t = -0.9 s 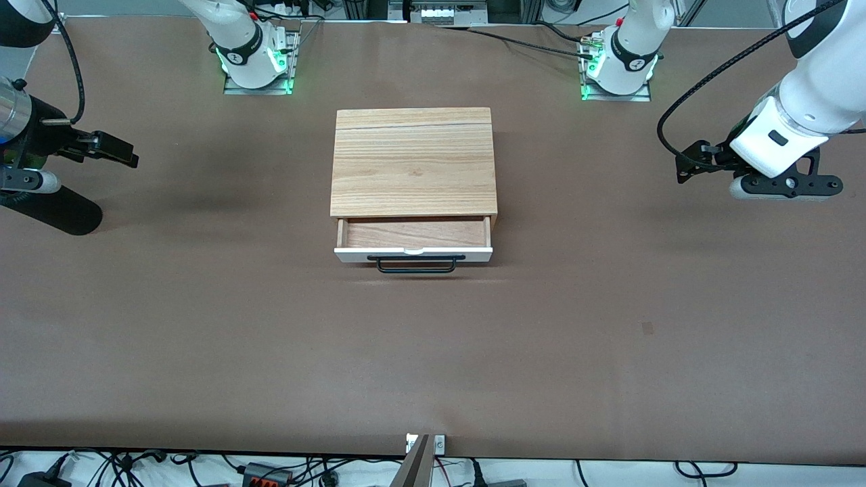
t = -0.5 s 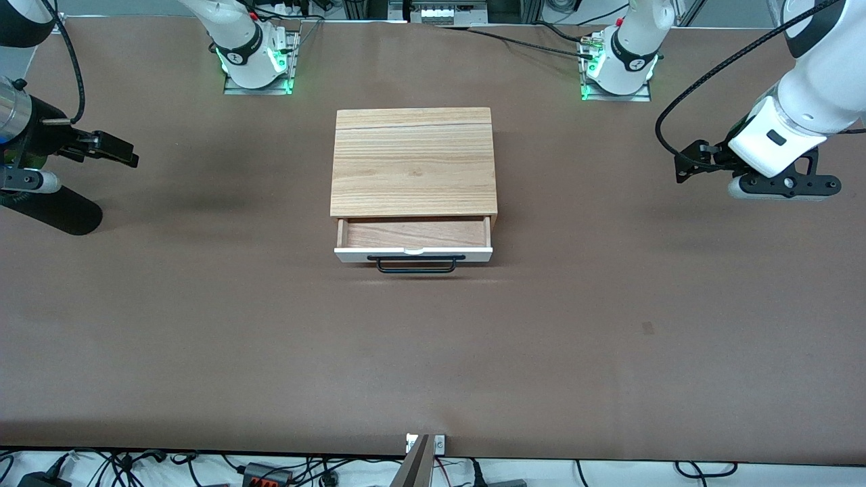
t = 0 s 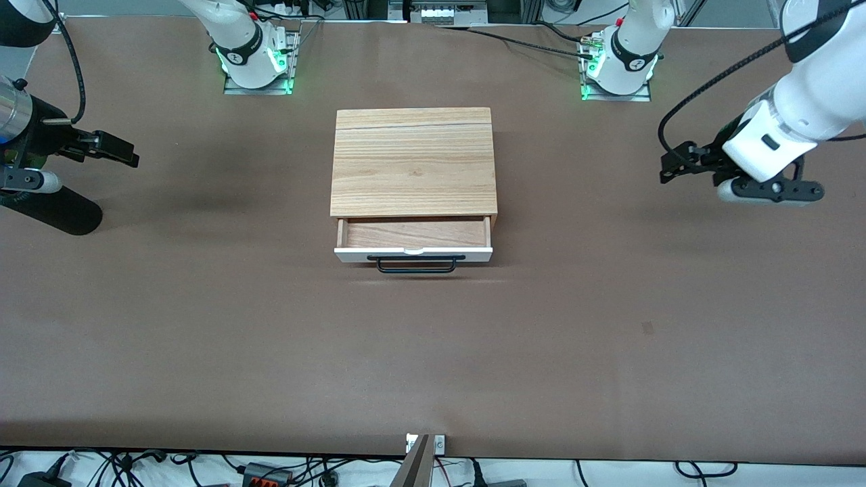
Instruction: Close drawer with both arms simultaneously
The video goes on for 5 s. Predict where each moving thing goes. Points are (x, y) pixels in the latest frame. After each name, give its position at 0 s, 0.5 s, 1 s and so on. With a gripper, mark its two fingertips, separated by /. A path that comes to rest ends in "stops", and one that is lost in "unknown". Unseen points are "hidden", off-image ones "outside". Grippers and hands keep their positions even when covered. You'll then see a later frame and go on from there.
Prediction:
white-fronted wooden drawer with black handle: (414, 241) (414, 241) (414, 241) (414, 241) (414, 241) (414, 240) (414, 238) (414, 232) (414, 223) stops
robot's left gripper: (663, 180)/(712, 182) (590, 226)/(634, 234) (545, 258)/(586, 263) (521, 282)/(560, 284) (485, 282)/(523, 285) (478, 276)/(516, 280) (475, 259)/(513, 263) (473, 247)/(511, 251) (469, 230)/(505, 234) (468, 227)/(504, 230) (485, 261)/(522, 264)
robot's right gripper: (85, 157)/(134, 162) (87, 157)/(136, 162) (121, 171)/(168, 172) (207, 243)/(249, 240) (282, 290)/(318, 290) (335, 293)/(371, 293) (338, 273)/(374, 272) (337, 257)/(373, 257) (335, 241)/(370, 240) (332, 233)/(368, 233) (305, 255)/(343, 255)

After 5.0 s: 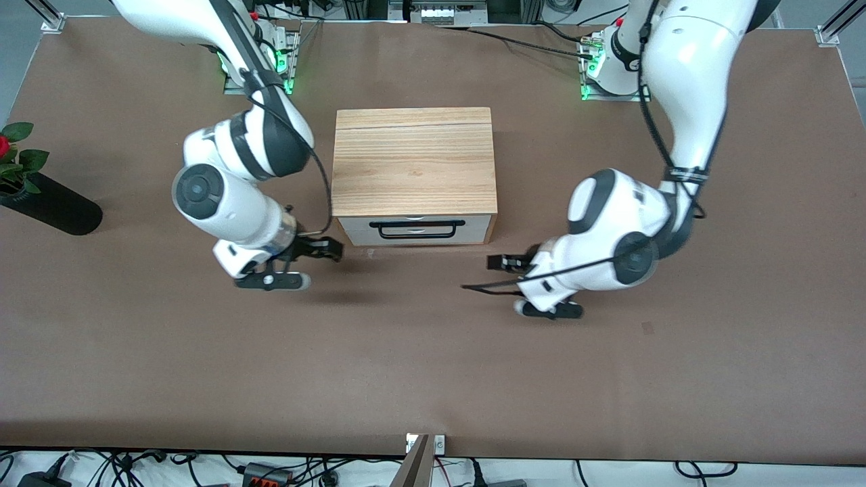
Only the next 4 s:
robot's left gripper: (489, 264)/(526, 267) (566, 270)/(608, 273) (629, 232)/(678, 233) (675, 209)/(730, 208) (687, 196)/(743, 194) (691, 185)/(745, 180) (685, 162)/(738, 157) (685, 165)/(738, 160) (688, 166)/(740, 166)
robot's right gripper: (298, 257)/(337, 257) (179, 228)/(228, 231) (86, 210)/(138, 206) (88, 191)/(138, 188) (54, 167)/(107, 167) (50, 162)/(102, 164) (53, 166)/(104, 168) stops

